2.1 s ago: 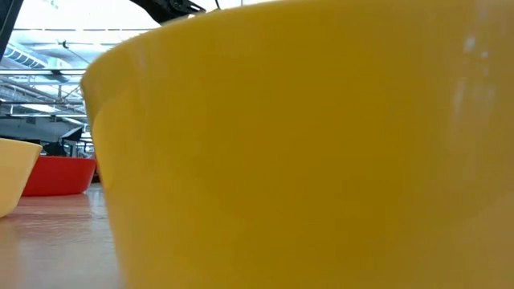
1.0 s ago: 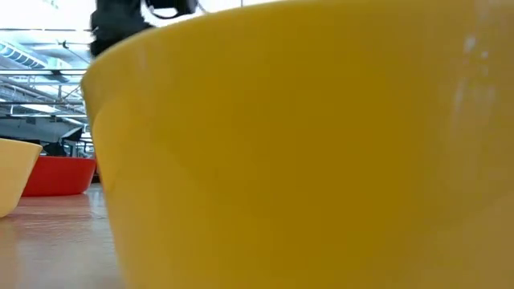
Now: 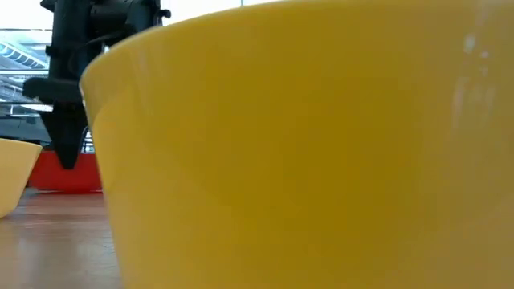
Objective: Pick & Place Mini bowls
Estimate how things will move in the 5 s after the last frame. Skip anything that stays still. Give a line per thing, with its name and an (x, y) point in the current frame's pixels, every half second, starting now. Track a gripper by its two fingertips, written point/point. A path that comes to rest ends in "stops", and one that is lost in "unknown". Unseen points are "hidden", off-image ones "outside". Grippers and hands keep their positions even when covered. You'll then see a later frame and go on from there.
black robot gripper: (68, 169)/(71, 166) (146, 146)/(150, 144) (178, 157)/(182, 155) (210, 167)/(214, 165) (213, 168)/(219, 166) (216, 168)/(223, 167) (218, 165)/(229, 163) (218, 157)/(234, 157) (220, 163)/(236, 163) (220, 167)/(236, 167) (222, 167)/(234, 167)

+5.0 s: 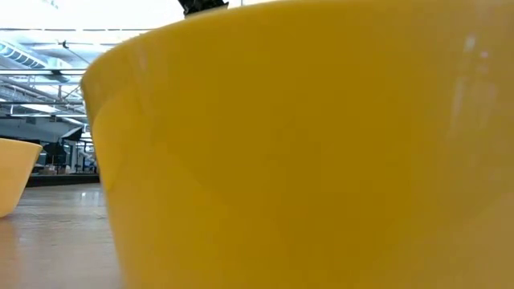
black robot gripper: (222, 167)/(234, 167) (224, 167)/(232, 167) (223, 166)/(229, 166) (222, 165)/(228, 165) (225, 159)/(236, 159) (228, 149)/(247, 149) (244, 159)/(260, 159) (260, 170)/(273, 170) (262, 173)/(268, 173) (260, 173)/(267, 173) (252, 169)/(259, 169)

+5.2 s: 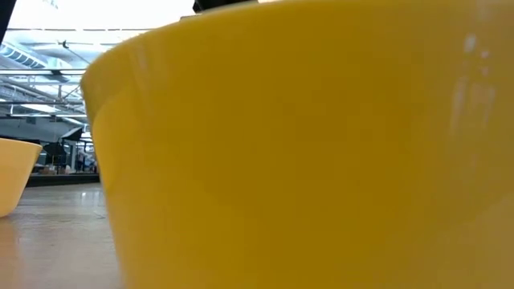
black robot gripper: (249, 167)/(255, 167) (228, 157)/(234, 157) (209, 151)/(216, 151) (203, 163)/(210, 163) (200, 164)/(212, 164) (183, 160)/(199, 158) (100, 155)/(112, 147) (17, 150)/(24, 135) (0, 158)/(4, 146) (0, 170)/(1, 164) (0, 170)/(0, 165)

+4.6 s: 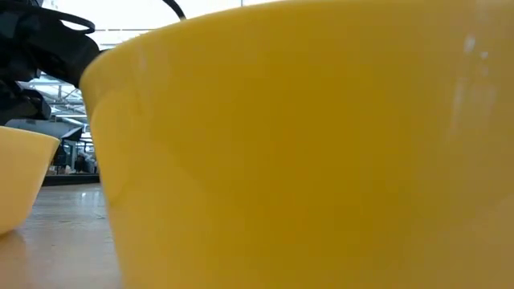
yellow mini bowl: (18, 177) (18, 177) (18, 177) (18, 177) (16, 174) (14, 156) (44, 147) hidden hidden hidden hidden
black robot gripper: (0, 173)/(0, 167) (0, 169)/(2, 163) (0, 167)/(2, 159) (0, 167)/(0, 159) (0, 172)/(0, 168) (13, 158)/(14, 155) (80, 143)/(87, 140) (154, 151)/(161, 149) (228, 158)/(234, 157) (233, 162)/(243, 161) (226, 135)/(247, 135)

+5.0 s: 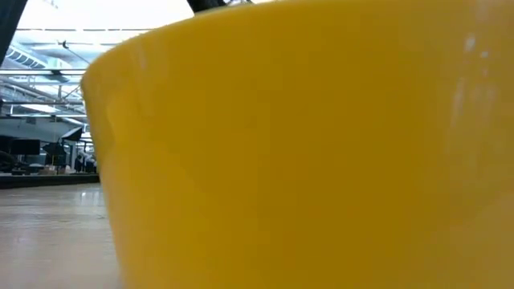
black robot gripper: (226, 135)/(247, 135) (177, 68)/(198, 68) outside outside outside (187, 33)/(198, 29) (192, 100)/(216, 96) (204, 144)/(231, 140) (217, 166)/(239, 163) (221, 175)/(235, 173) (241, 174)/(249, 172)

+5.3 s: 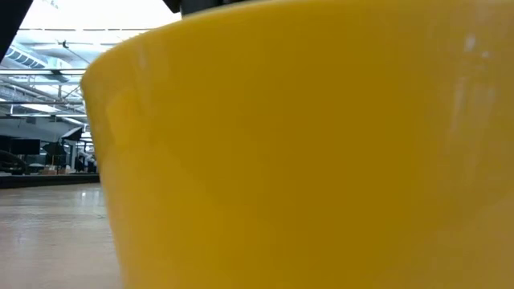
black robot gripper: (247, 173)/(255, 170) (253, 173)/(261, 170) (257, 175)/(265, 173) (253, 171)/(261, 169) (237, 154)/(245, 153) (229, 147)/(238, 145) (227, 154)/(240, 152) (218, 140)/(236, 139) (165, 116)/(185, 113) (66, 49)/(74, 40) outside

